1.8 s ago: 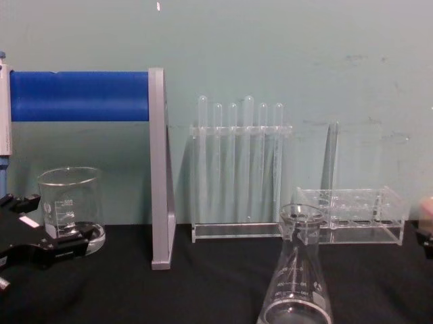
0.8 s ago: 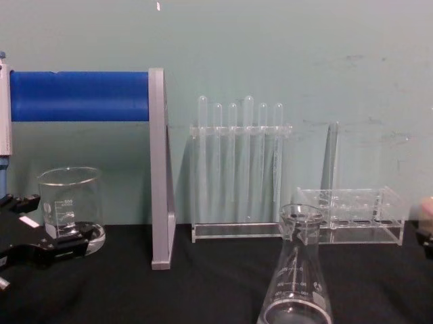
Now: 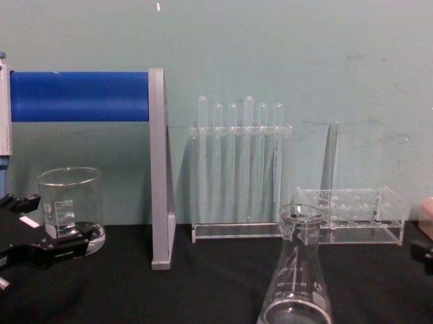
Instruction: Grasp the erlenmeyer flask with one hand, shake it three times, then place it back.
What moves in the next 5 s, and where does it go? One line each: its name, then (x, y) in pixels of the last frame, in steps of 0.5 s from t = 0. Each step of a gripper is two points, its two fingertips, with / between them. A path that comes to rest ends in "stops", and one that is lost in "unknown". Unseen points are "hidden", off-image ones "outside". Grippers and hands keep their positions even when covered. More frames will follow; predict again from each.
glass erlenmeyer flask: (296, 285) (296, 285) (296, 285) (296, 285) (296, 285) (296, 285) (297, 285) (299, 282) (302, 265) (305, 236) (282, 245)
robot's right gripper: (417, 245)/outside (363, 259)/(407, 233) (318, 259)/(361, 232) (284, 249)/(327, 222) (268, 244)/(311, 219) (268, 243)/(312, 218) (274, 238)/(304, 221) (280, 235)/(300, 224) (283, 211)/(304, 200) (286, 183)/(308, 173) (275, 188)/(297, 177)

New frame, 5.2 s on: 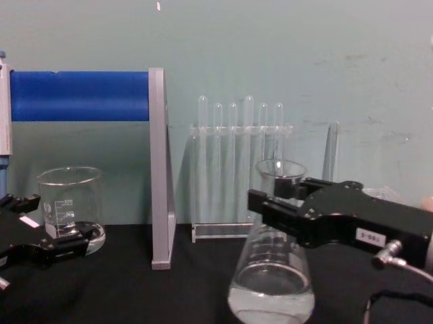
glass erlenmeyer flask: (273, 248) (220, 266) (234, 252) (319, 213) (376, 202) (352, 205) (271, 223) (227, 249) (239, 241) (307, 215) (362, 199)
robot's right gripper: (252, 194)/(274, 182) (195, 211)/(217, 195) (210, 198)/(232, 184) (299, 162)/(321, 153) (361, 153)/(384, 146) (337, 155)/(359, 147) (251, 169)/(273, 159) (202, 191)/(225, 178) (207, 188)/(230, 175) (292, 161)/(313, 152) (355, 147)/(378, 140)

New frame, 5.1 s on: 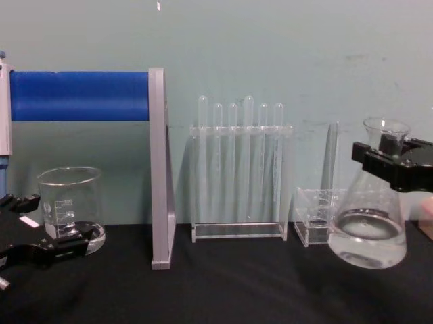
glass erlenmeyer flask: (371, 197) (338, 205) (272, 228) (266, 226) (276, 218) (295, 207) (348, 197) (371, 198) (329, 212) (260, 234) (240, 243)
robot's right gripper: (360, 147)/(383, 140) (324, 154)/(347, 146) (248, 174)/(270, 163) (207, 190)/(230, 176) (213, 182)/(235, 168) (277, 154)/(299, 144) (340, 148)/(363, 140) (370, 147)/(393, 140) (315, 158)/(337, 150) (238, 178)/(259, 166) (210, 191)/(232, 177)

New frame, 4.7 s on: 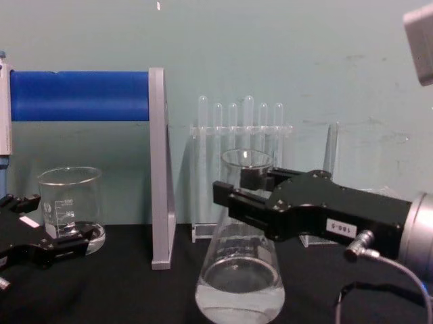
glass erlenmeyer flask: (242, 242) (238, 244) (244, 250) (244, 265) (244, 280) (244, 289) (245, 292) (245, 295) (246, 297) stops
robot's right gripper: (218, 186)/(240, 173) (214, 189)/(236, 175) (221, 196)/(243, 183) (221, 218)/(242, 206) (221, 231)/(242, 218) (221, 240)/(242, 228) (221, 245)/(242, 232) (221, 247)/(242, 235) (215, 251)/(247, 232) (208, 256)/(255, 228) (223, 266)/(268, 236)

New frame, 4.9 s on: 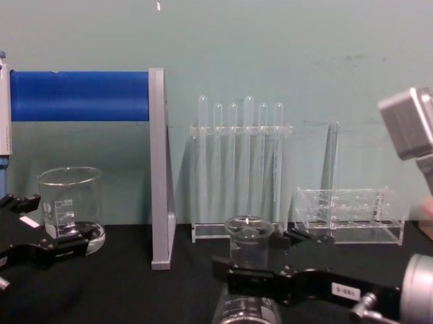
robot's right gripper: (216, 262)/(262, 233) (255, 273)/(296, 239) (314, 256)/(351, 225) (368, 206)/(419, 193) (372, 212)/(426, 201) stops

